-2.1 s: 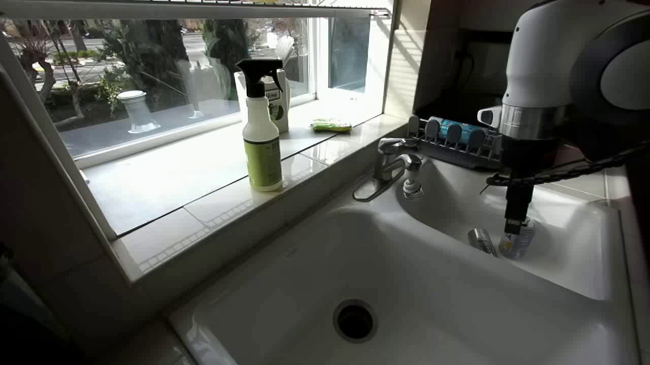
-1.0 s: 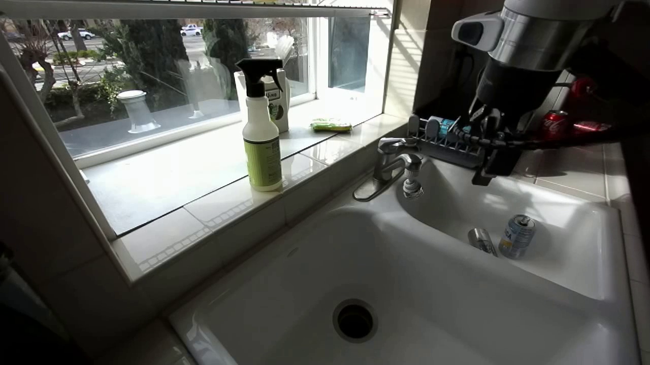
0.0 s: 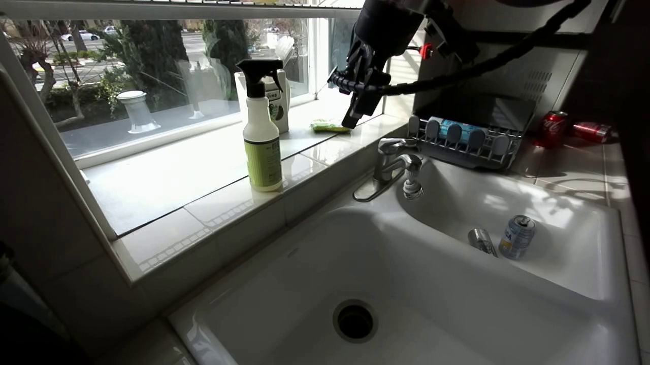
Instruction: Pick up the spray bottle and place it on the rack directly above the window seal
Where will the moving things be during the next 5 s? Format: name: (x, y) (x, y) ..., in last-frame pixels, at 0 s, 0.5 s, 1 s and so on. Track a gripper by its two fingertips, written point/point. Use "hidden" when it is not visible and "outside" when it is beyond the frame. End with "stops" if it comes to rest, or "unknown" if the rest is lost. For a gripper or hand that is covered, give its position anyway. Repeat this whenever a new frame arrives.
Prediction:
spray bottle with green label: (262, 131) (262, 131) (262, 131) (262, 131) (262, 131) (259, 131) (258, 131) (253, 130) (247, 130) (243, 130) (240, 129)
gripper: (345, 92)/(348, 123) (333, 88)/(329, 116) (313, 104)/(292, 122) (294, 121)/(266, 131) (282, 122)/(253, 131) (273, 123)/(256, 128) (278, 116)/(249, 125) (267, 120)/(245, 128) (258, 116)/(250, 118) (264, 113)/(240, 121) (250, 111)/(220, 120)

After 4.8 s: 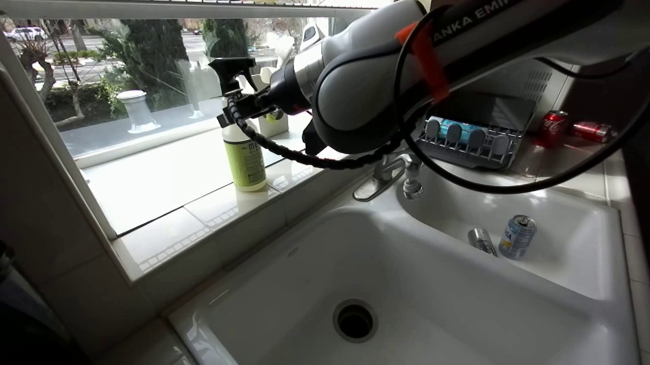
spray bottle with green label: (242, 130) (238, 128) (238, 126) (242, 123) (261, 118) (280, 69) (284, 26) (282, 4) hidden hidden hidden
gripper: (256, 111)/(225, 120) (242, 113)/(222, 119) (237, 108)/(222, 113) (239, 106)/(225, 112) (258, 98)/(244, 107) (281, 50)/(265, 57) outside outside outside outside outside

